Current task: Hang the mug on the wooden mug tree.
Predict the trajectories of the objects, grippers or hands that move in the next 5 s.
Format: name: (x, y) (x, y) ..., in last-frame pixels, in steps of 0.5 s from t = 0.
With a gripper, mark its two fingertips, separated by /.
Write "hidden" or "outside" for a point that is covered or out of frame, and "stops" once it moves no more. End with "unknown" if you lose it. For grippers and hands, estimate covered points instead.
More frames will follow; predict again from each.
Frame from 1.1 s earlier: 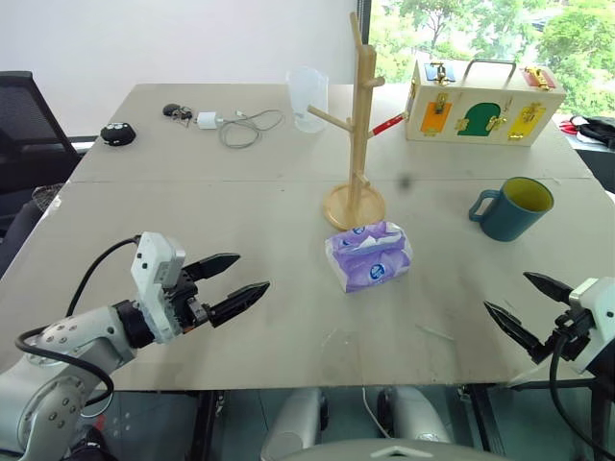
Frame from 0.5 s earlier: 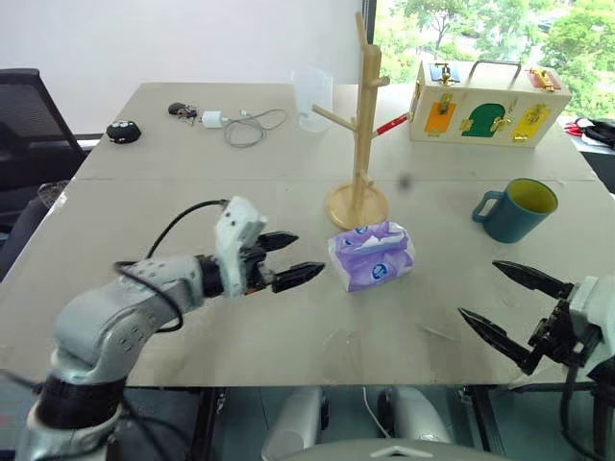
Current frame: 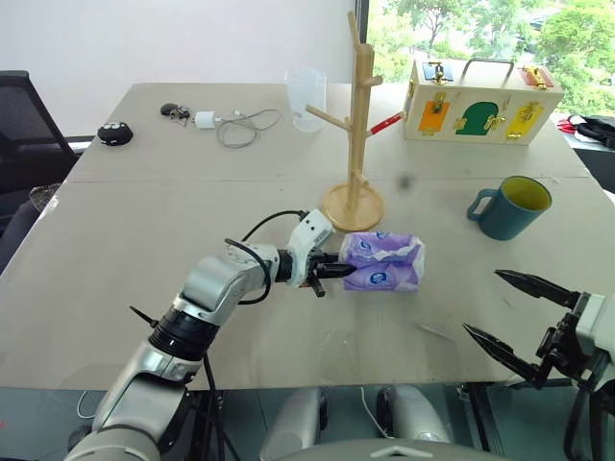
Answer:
purple tissue pack: (381, 261) (279, 235) (233, 232) (221, 232) stops
teal mug with green interior: (511, 207) (511, 207) (511, 207) (511, 207) (511, 207) (509, 205) (480, 189) (434, 158) (415, 126) (396, 93) (392, 101)
left gripper: (352, 257)/(357, 269) (252, 246)/(255, 249) (240, 242)/(248, 255) (271, 238)/(285, 264) (286, 238)/(303, 270) (285, 240)/(303, 273) (274, 243)/(294, 274) (258, 246)/(280, 275) (248, 246)/(271, 276) (239, 246)/(262, 278) (228, 232)/(256, 263)
right gripper: (462, 324)/(494, 271) (454, 328)/(482, 276) (442, 287)/(479, 250) (437, 245)/(486, 227) (436, 214)/(492, 208) (449, 205)/(493, 203) (443, 204)/(458, 200) (396, 193)/(406, 184) (383, 167)/(390, 158) (370, 142)/(375, 132) (370, 147)/(375, 137)

